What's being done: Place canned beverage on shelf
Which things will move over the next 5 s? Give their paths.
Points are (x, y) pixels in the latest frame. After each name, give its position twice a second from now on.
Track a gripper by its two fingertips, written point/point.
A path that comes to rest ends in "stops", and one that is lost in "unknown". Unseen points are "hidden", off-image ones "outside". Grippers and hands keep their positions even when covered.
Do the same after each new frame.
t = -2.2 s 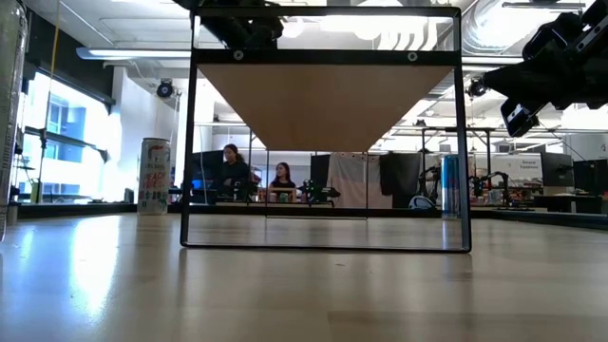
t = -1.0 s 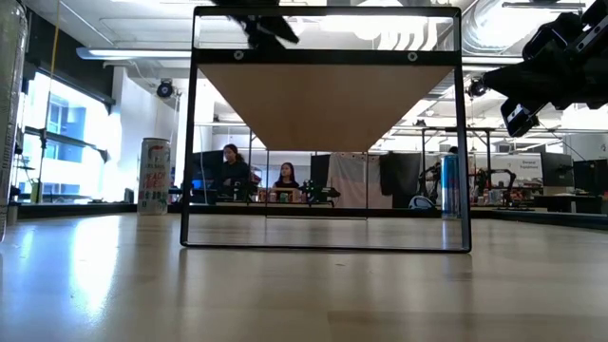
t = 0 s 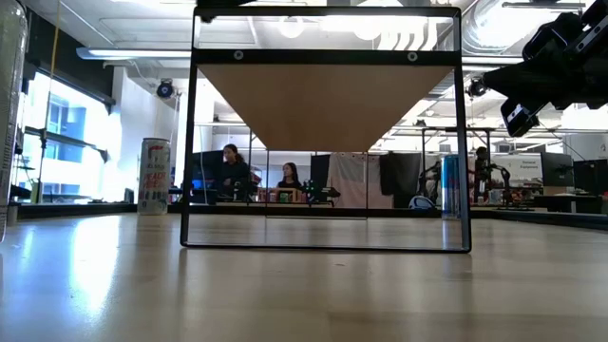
blue beverage can: (453, 187) (453, 187) (453, 187) (453, 187) (453, 187) (453, 187) (453, 187) (453, 187) (453, 187) (454, 187) (455, 166)
robot's left gripper: (255, 0)/outside (244, 30)/outside (258, 5)/outside outside outside (214, 4)/outside (209, 7)/outside (209, 9)/outside stops
robot's right gripper: (484, 80)/(484, 80) (475, 83)/(475, 83) (466, 66)/(466, 66) (470, 78)/(470, 83) (464, 10)/(465, 59) (427, 74)/(465, 88) (439, 143)/(480, 146) (435, 157)/(475, 159) (433, 166)/(472, 167) (437, 172)/(468, 172) (443, 162)/(465, 161)

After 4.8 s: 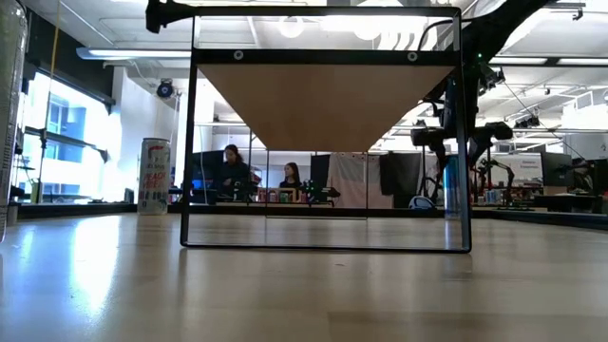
blue beverage can: (455, 186) (454, 137) (434, 36) hidden hidden hidden hidden (352, 20) (347, 33) (344, 46) (345, 51)
robot's left gripper: (209, 12)/outside (209, 13)/outside outside outside outside outside stops
robot's right gripper: (443, 172)/(465, 171) (442, 112)/(462, 116) (416, 24)/(425, 43) outside outside outside outside outside/(357, 14) (329, 63)/(345, 71) (334, 70)/(350, 79) (335, 76)/(352, 84)

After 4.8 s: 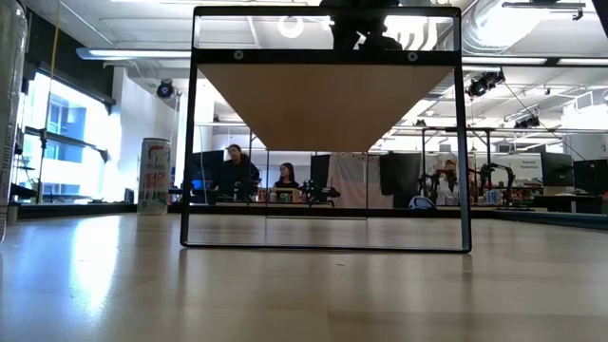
robot's right gripper: (335, 74)/(351, 82) (334, 76)/(352, 84) (335, 76)/(351, 84) (335, 76)/(351, 84) (331, 67)/(347, 81) (347, 48)/(355, 61) (358, 48)/(360, 59) (359, 36)/(350, 50) (351, 41)/(344, 55) (342, 64)/(335, 78) (351, 71)/(344, 83)

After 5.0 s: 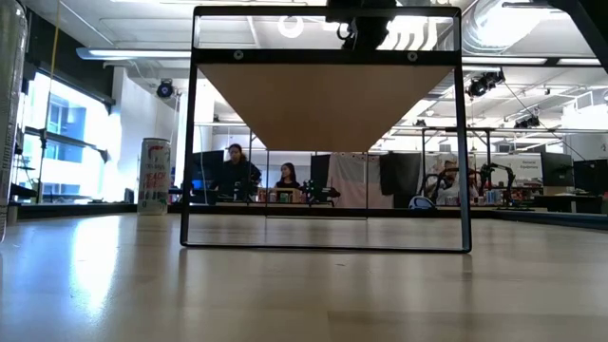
robot's right gripper: (351, 71)/(344, 83) (348, 71)/(341, 83) (348, 70)/(341, 82) (344, 67)/(337, 80) (344, 66)/(336, 79) (342, 68)/(337, 78) (341, 75)/(344, 83) (331, 76)/(342, 84) stops

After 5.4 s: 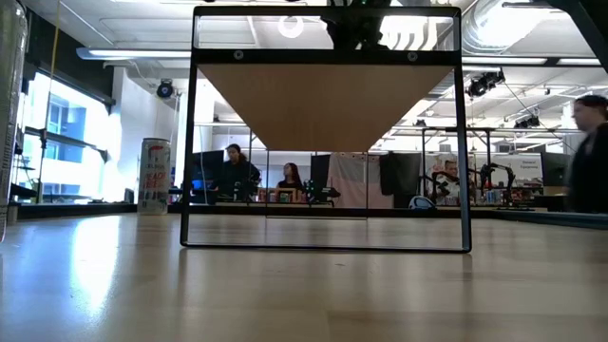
robot's right gripper: (334, 77)/(349, 86) (334, 77)/(349, 86) (334, 77)/(349, 86) (333, 77)/(348, 86) (334, 77)/(349, 86) (334, 78)/(349, 86) (331, 76)/(351, 88) (338, 66)/(350, 79) (345, 72)/(347, 79) (340, 64)/(335, 75) (345, 64)/(338, 76)

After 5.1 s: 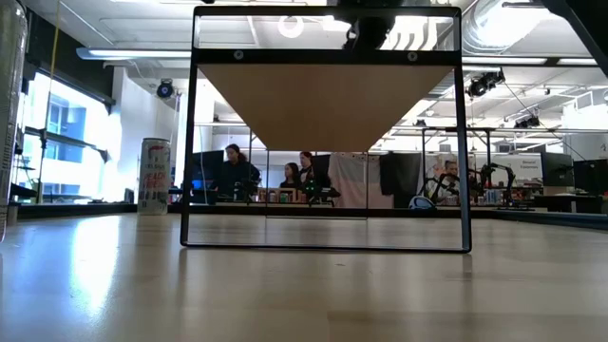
robot's right gripper: (347, 68)/(339, 80) (347, 68)/(335, 83) (345, 73)/(335, 86) (332, 68)/(330, 83) (349, 73)/(339, 87) (349, 80)/(341, 90) (343, 91)/(337, 100) (341, 90)/(335, 98) (340, 91)/(339, 99) (321, 87)/(328, 95) (320, 91)/(333, 96)

